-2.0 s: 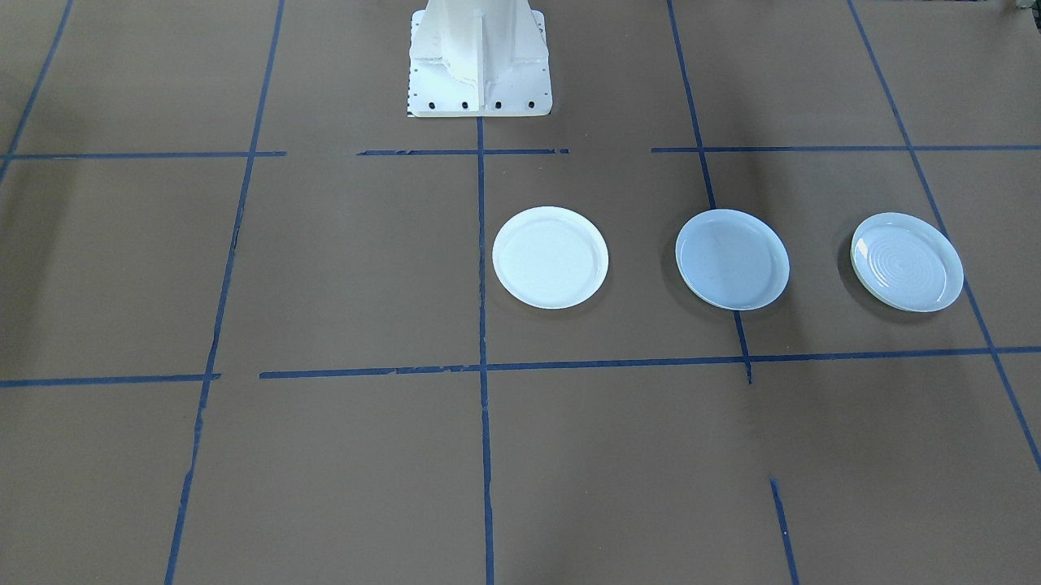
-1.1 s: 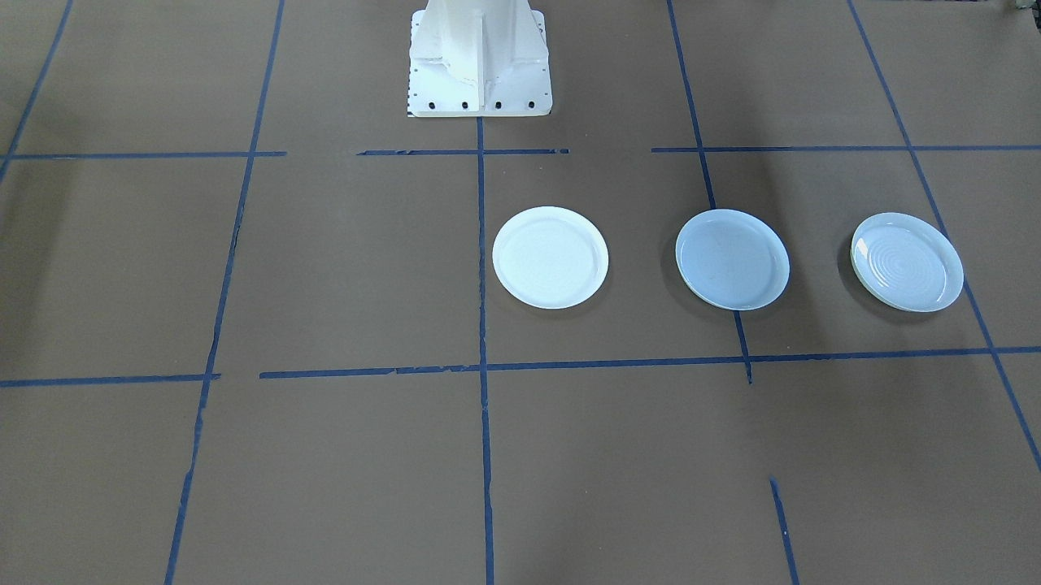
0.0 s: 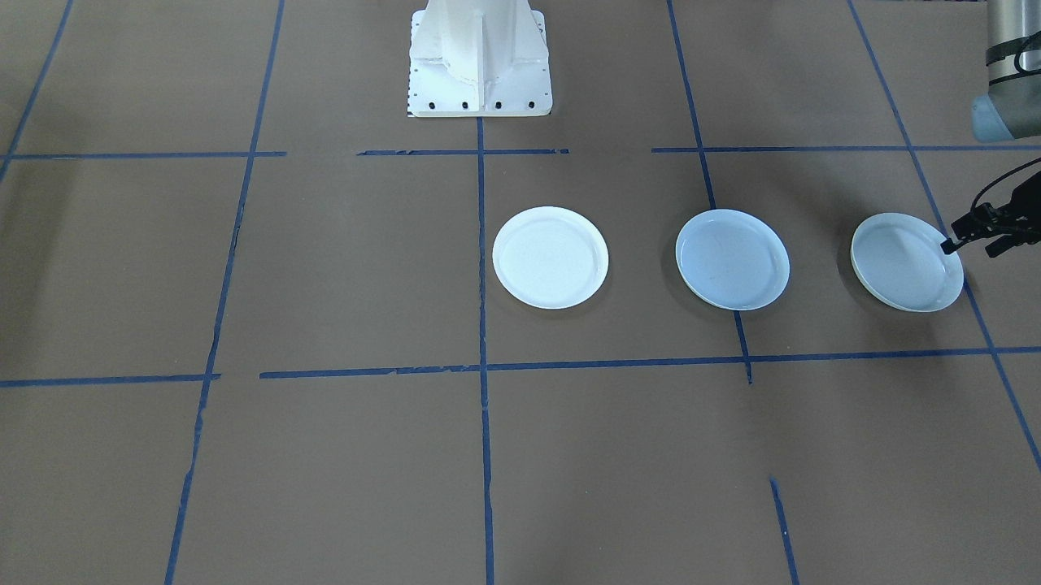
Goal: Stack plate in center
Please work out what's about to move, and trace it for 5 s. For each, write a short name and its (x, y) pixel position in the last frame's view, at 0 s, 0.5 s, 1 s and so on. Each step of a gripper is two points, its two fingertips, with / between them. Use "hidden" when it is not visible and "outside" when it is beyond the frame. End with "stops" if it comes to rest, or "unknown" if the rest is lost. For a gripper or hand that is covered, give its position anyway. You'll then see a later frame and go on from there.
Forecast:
light blue plate: (906, 262) (906, 262) (894, 261) (877, 259) (859, 257) (814, 257) (756, 258) (738, 259) stops
black robot gripper: (943, 245)/(948, 253) (935, 247)/(940, 255) (924, 246)/(929, 254) (912, 243)/(917, 252) (900, 241)/(905, 249) (858, 241)/(863, 249) (800, 242)/(805, 250) (749, 244)/(754, 254) (701, 247)/(705, 258) (656, 249)/(661, 260) (614, 250)/(619, 260)

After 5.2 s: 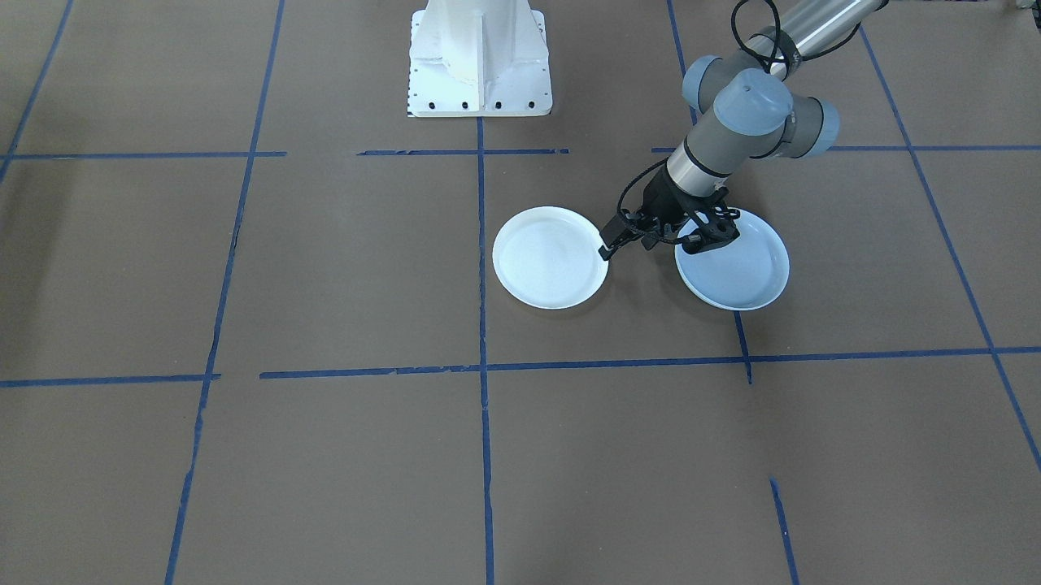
white plate: (550, 257) (550, 257) (554, 253) (565, 243) (577, 233) (615, 232) (668, 236) (721, 241) (736, 250) (734, 258) (734, 258)
black robot gripper: (600, 250)/(605, 260) (593, 241)/(598, 250) (594, 233)/(599, 241) (608, 224)/(613, 232) (621, 216)/(626, 224) (660, 217)/(665, 225) (712, 223)/(716, 231) (763, 229)/(768, 237) (788, 232)/(792, 242) (795, 234)/(799, 245) outside

